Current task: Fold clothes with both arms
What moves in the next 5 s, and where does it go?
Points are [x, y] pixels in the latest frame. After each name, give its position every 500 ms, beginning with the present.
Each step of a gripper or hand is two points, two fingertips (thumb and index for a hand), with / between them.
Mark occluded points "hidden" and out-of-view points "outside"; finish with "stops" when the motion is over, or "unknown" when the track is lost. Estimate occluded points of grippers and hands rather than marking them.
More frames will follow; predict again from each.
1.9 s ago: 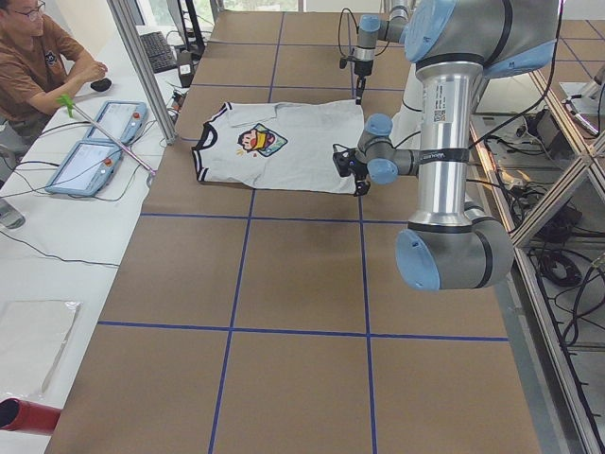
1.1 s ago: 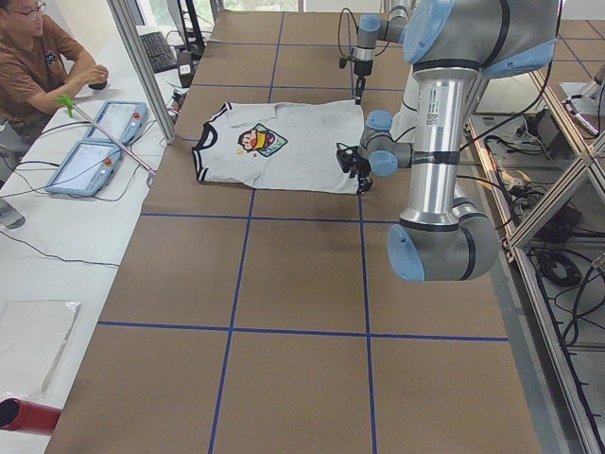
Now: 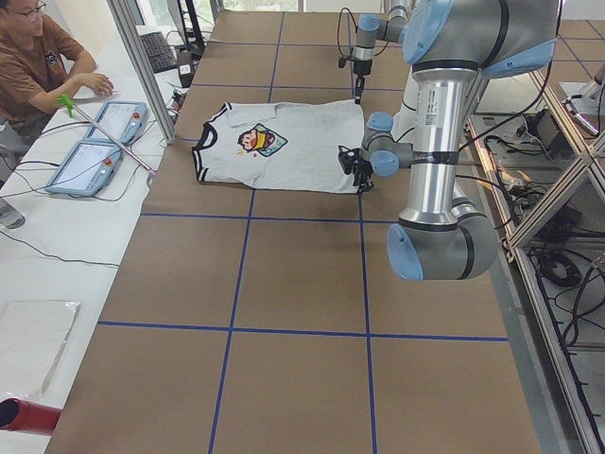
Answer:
white printed T-shirt: [282, 147] [282, 147] [282, 147] [282, 144] [283, 142] [289, 139] [303, 138] [319, 138] [313, 139] [299, 142] [291, 143]
robot's left gripper: [359, 194]/[355, 186] [358, 193]/[356, 187] [358, 191]/[358, 190] [358, 182]/[358, 181] [363, 169]/[363, 168] [365, 160]/[365, 160] [385, 146]/[385, 145] [404, 138]/[404, 138] [386, 134]/[386, 133] [353, 133]/[353, 133] [317, 146]/[317, 146]
robot's right gripper: [357, 105]/[358, 104] [357, 105]/[358, 104] [358, 105]/[358, 105] [354, 100]/[354, 99] [348, 88]/[348, 88] [349, 83]/[349, 83] [365, 72]/[365, 71] [376, 62]/[376, 62] [357, 63]/[357, 63] [328, 63]/[328, 64] [301, 66]/[301, 66]

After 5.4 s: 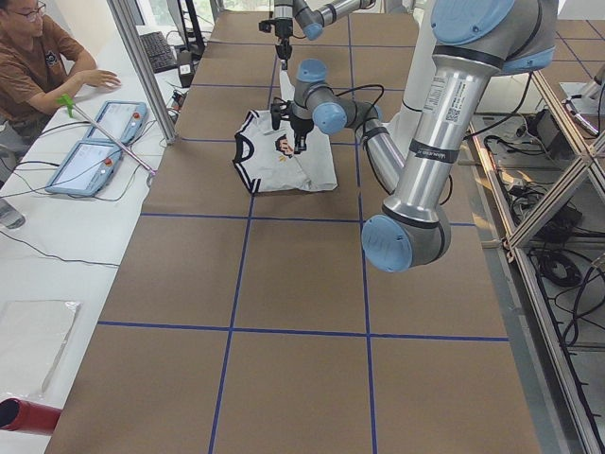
robot's left gripper: [298, 154]/[298, 153] [282, 160]/[282, 159] [273, 163]/[273, 163] [268, 171]/[267, 171] [256, 181]/[256, 181] [254, 182]/[254, 182] [254, 179]/[253, 178] [254, 182]/[252, 173] [254, 181]/[250, 162] [256, 173]/[252, 153] [257, 172]/[253, 152]
robot's right gripper: [286, 70]/[286, 70] [273, 78]/[273, 78] [267, 81]/[267, 81] [262, 85]/[263, 85] [261, 88]/[261, 88] [259, 90]/[259, 90] [258, 92]/[258, 92] [258, 93]/[263, 92] [267, 92]/[275, 90] [292, 103]/[298, 99] [301, 108]/[306, 103]

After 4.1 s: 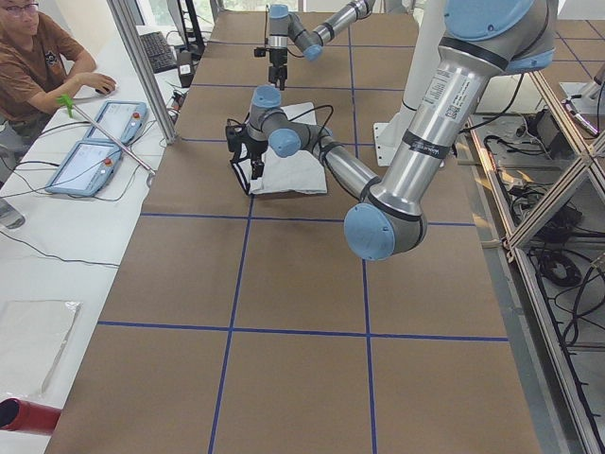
white printed T-shirt: [282, 149] [282, 149] [282, 149] [282, 149] [282, 149] [285, 145] [290, 138] [295, 131] [309, 124] [330, 115] [344, 110]
hand on the right: [107, 79]/[115, 88] [107, 79]/[117, 83] [108, 78]/[118, 79] [109, 77]/[119, 74] [108, 75]/[118, 75] [108, 75]/[119, 76] [109, 76]/[119, 77] [110, 76]/[120, 79] [111, 77]/[121, 80] stops
robot's right gripper: [275, 94]/[282, 91] [295, 106]/[301, 102] [303, 108]/[309, 103] [306, 109]/[312, 102] [307, 110]/[312, 104] [308, 108]/[309, 107] [303, 101]/[303, 101] [311, 83]/[312, 82] [338, 77]/[338, 77] [373, 79]/[373, 79] [394, 84]/[394, 82]

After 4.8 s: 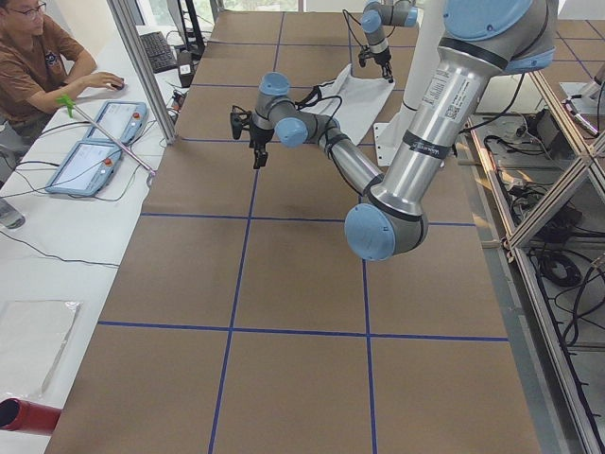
robot's left gripper: [256, 168]/[253, 149] [258, 168]/[254, 148] [287, 160]/[282, 140] [336, 149]/[328, 132] [348, 153]/[339, 137] [350, 155]/[342, 140] [349, 157]/[341, 143] [348, 156]/[342, 146] [346, 153]/[343, 147] [344, 150]/[344, 150] [331, 150]/[331, 149]
robot's right gripper: [391, 82]/[391, 82] [388, 88]/[389, 79] [362, 85]/[365, 76] [336, 76]/[340, 70] [330, 75]/[334, 69] stops

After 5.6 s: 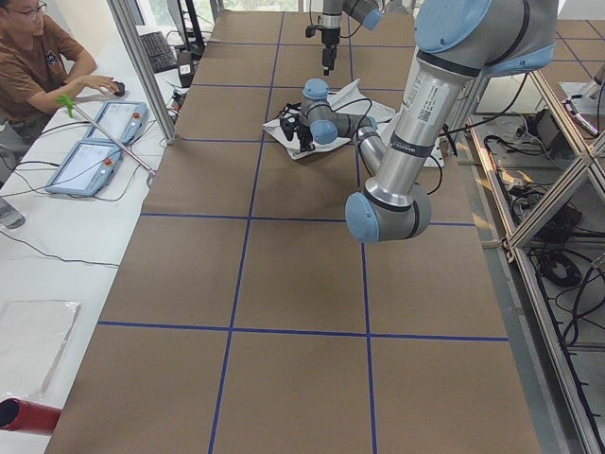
white printed T-shirt: [329, 120] [313, 128] [298, 134] [285, 137] [273, 140] stops
robot's left gripper: [302, 152]/[302, 151] [273, 155]/[273, 155] [245, 156]/[245, 155] [224, 148]/[224, 147] [216, 147]/[216, 147] [208, 151]/[208, 136] [211, 150]/[210, 131] [234, 152]/[234, 132] [247, 153]/[247, 132] stops
robot's right gripper: [327, 76]/[331, 71] [324, 79]/[329, 74] [323, 81]/[328, 76] [323, 81]/[328, 76] [323, 81]/[327, 76] [322, 81]/[327, 77] [320, 85]/[324, 79] [317, 98]/[320, 90] [316, 116]/[316, 104] [317, 126]/[315, 112] [318, 127]/[315, 113]

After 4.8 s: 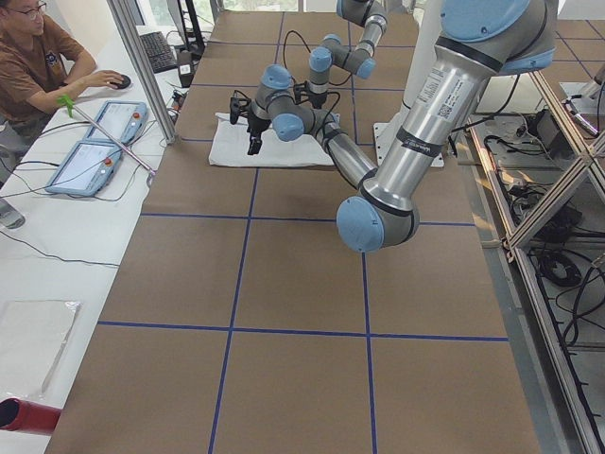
robot's right gripper: [318, 127]/[315, 113] [318, 126]/[314, 112] [316, 118]/[313, 104] [315, 108]/[311, 94] [303, 113]/[300, 99] [293, 125]/[290, 110] [290, 126]/[287, 112] [287, 121]/[284, 107] [282, 112]/[278, 98] [277, 106]/[274, 92] [264, 111]/[261, 98]

